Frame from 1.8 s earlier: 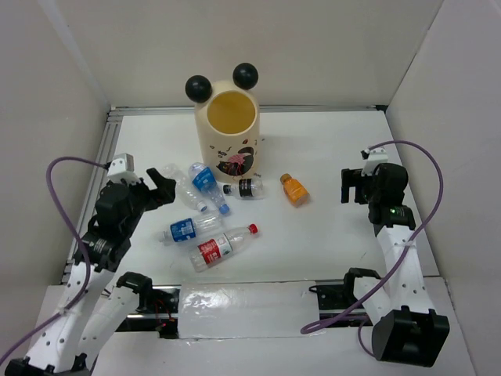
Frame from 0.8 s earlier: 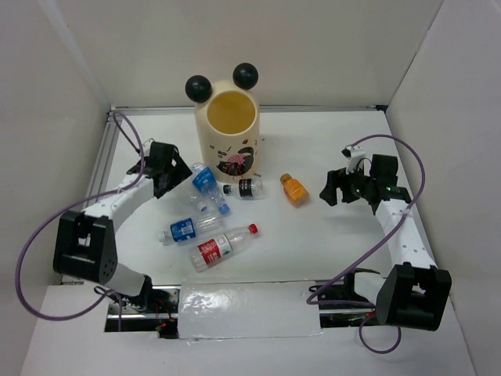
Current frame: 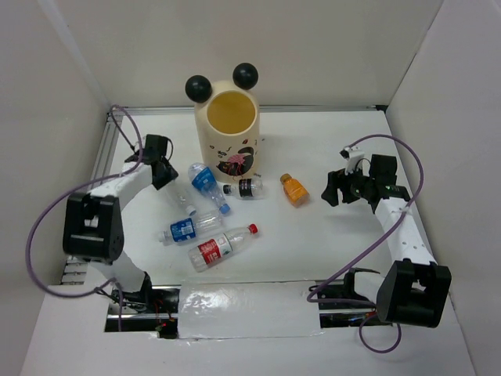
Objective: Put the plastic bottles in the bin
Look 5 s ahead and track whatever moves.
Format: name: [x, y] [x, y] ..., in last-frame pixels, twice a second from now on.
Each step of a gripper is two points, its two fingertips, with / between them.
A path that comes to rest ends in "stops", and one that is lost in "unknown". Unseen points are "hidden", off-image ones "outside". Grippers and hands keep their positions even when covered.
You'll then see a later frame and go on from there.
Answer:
clear unlabeled bottle: [177, 192] [176, 144] [222, 95] hidden hidden hidden hidden hidden hidden hidden hidden
small orange bottle: [294, 190] [294, 190] [294, 190] [294, 190] [294, 190] [295, 191] [282, 145] [250, 109] [226, 111] [229, 113] [227, 121]
red-label bottle with red cap: [222, 247] [222, 247] [222, 247] [222, 247] [222, 247] [222, 247] [222, 246] [220, 246] [219, 250] [219, 252] [216, 260]
robot's left gripper: [164, 183]/[172, 177] [168, 118]/[181, 115] [234, 65]/[250, 71] [224, 72]/[253, 82] [220, 86]/[254, 98] [215, 203]/[237, 219] [237, 226]/[253, 246] [233, 227]/[250, 246] [231, 234]/[247, 253] [230, 236]/[246, 254] [233, 240]/[244, 253]
robot's right gripper: [323, 195]/[340, 188] [322, 197]/[329, 194] [318, 200]/[328, 194] [312, 203]/[328, 192] [291, 188]/[306, 177] [284, 192]/[296, 184] [292, 129]/[305, 114] [225, 117]/[232, 97] [210, 117]/[219, 97] [213, 119]/[224, 99] [227, 110]/[241, 86]

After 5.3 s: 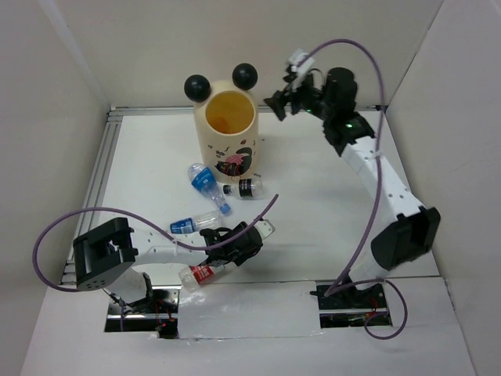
red-label bottle with red cap: [213, 268] [234, 218] [242, 121] [233, 97] hidden [236, 135] [236, 136] [236, 137] [236, 137] hidden hidden
small black-label bottle: [243, 188] [243, 188] [243, 188] [243, 188] [243, 188] [243, 188] [243, 188] [245, 188] [255, 150] hidden hidden
robot's left gripper: [236, 242]/[244, 252] [267, 180]/[279, 191] [237, 74]/[253, 78] [222, 51]/[238, 52] [223, 64]/[254, 67] [196, 116]/[229, 120] [172, 207]/[199, 205] [171, 213]/[198, 210] [187, 218]/[213, 225] [191, 211]/[216, 223] [192, 210]/[215, 224]
robot's right gripper: [265, 99]/[283, 78] [338, 150]/[338, 150] [326, 180]/[331, 178] [322, 186]/[329, 181] [307, 199]/[318, 179] [275, 207]/[276, 183] [253, 194]/[254, 171] [253, 197]/[253, 183] [267, 155]/[269, 134] [244, 122]/[248, 102] [235, 132]/[234, 107]

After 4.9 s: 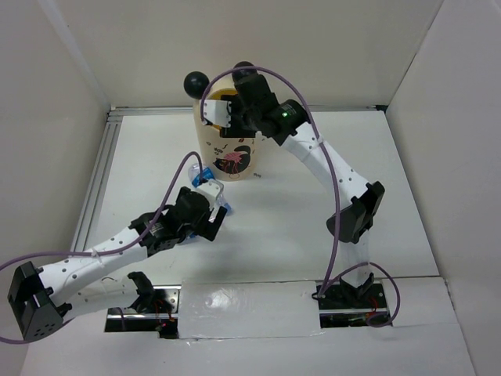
blue-label bottle with white cap: [193, 228] [193, 228] hidden [204, 215] [227, 139] [235, 100] [240, 94] hidden [225, 124] stops
blue-label bottle with blue cap: [208, 186] [208, 186] [208, 186] [208, 187] [209, 188] [209, 188] [209, 188] [209, 188] [209, 188] [208, 187] [207, 171]
robot's left gripper: [192, 210]/[216, 223] [192, 206]/[214, 222] [200, 212]/[217, 232] [219, 213]/[220, 215] [238, 117]/[247, 123] [240, 82]/[248, 85] [233, 67]/[242, 69] [231, 76]/[261, 85] [158, 145]/[171, 145] [150, 201]/[168, 197] [149, 204]/[166, 199]
robot's right gripper: [239, 127]/[239, 107] [234, 132]/[236, 102] [295, 111]/[313, 86] [310, 145]/[327, 124] [317, 180]/[320, 175] [318, 185]/[319, 183] [320, 188]/[321, 186] [315, 198]/[323, 175] [241, 204]/[245, 189] [209, 210]/[223, 192] [214, 204]/[219, 199]

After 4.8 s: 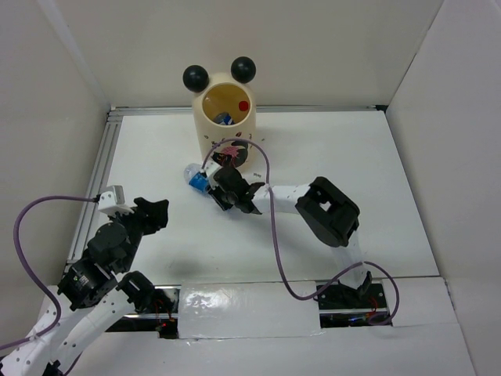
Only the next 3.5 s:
blue-label bottle with blue cap: [206, 186] [210, 139] [225, 113] [233, 114] [236, 120] [239, 109] [229, 107] [233, 109]
robot's left gripper: [149, 204]/[166, 199] [148, 204]/[166, 200] [148, 206]/[166, 202] [150, 206]/[167, 202] [152, 207]/[169, 203] [153, 207]/[171, 204] [154, 207]/[171, 204] [160, 202]/[178, 200]
robot's right gripper: [217, 201]/[222, 196] [216, 176]/[219, 168] [242, 130]/[247, 124] [243, 132]/[248, 130] [244, 137]/[249, 137] [241, 126]/[247, 127] [225, 117]/[244, 126] [240, 134]/[256, 127]

